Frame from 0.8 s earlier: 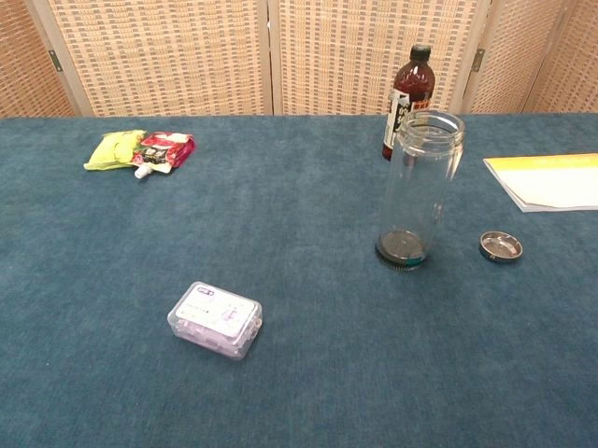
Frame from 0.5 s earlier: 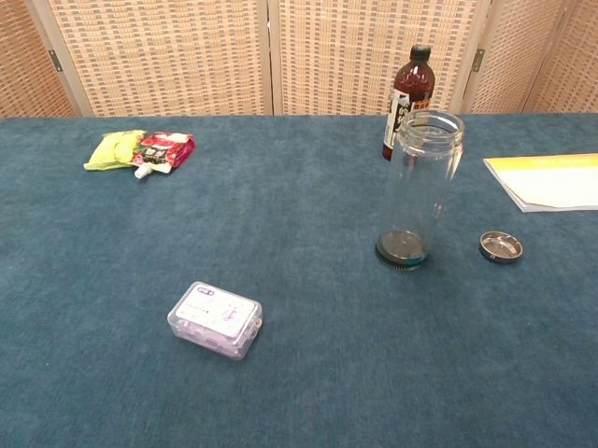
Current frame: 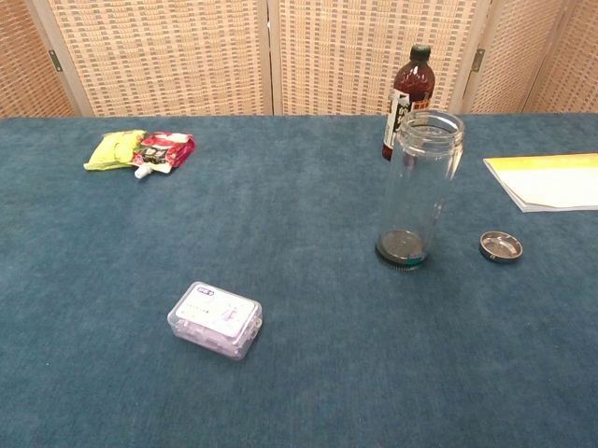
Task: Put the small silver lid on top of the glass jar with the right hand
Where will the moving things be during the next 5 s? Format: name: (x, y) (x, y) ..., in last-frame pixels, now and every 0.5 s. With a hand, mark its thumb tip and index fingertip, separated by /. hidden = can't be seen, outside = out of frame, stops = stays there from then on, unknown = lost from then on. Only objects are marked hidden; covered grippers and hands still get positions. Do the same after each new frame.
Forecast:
small silver lid: (501, 247) (501, 247) (501, 247) (501, 247) (501, 247) (502, 248) (503, 249) (505, 248) (506, 214) (505, 153) (480, 111)
right robot hand: outside (596, 190)/(571, 166) (567, 214)/(541, 194) (543, 232)/(522, 216) (523, 241)/(504, 227) (514, 243)/(503, 235) (510, 245)/(505, 240) (507, 241)/(504, 237) (511, 205)/(507, 201) (511, 139)/(508, 134) (486, 95)/(483, 90)

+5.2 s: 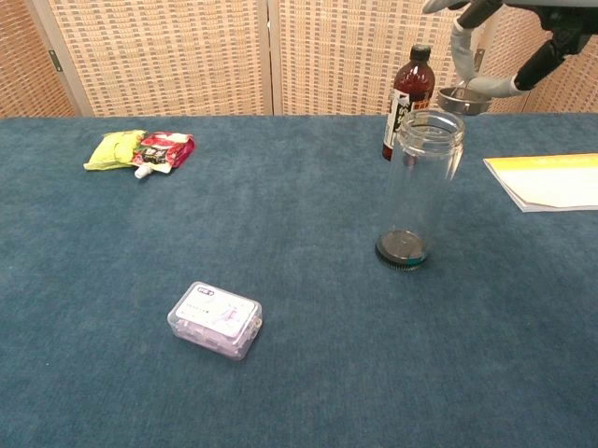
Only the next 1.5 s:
small silver lid: (464, 101) (435, 116) (431, 132) (431, 135)
right robot hand: (470, 85)/(466, 80) (436, 100)/(433, 95) (453, 115)/(420, 97) (495, 78)/(446, 37)

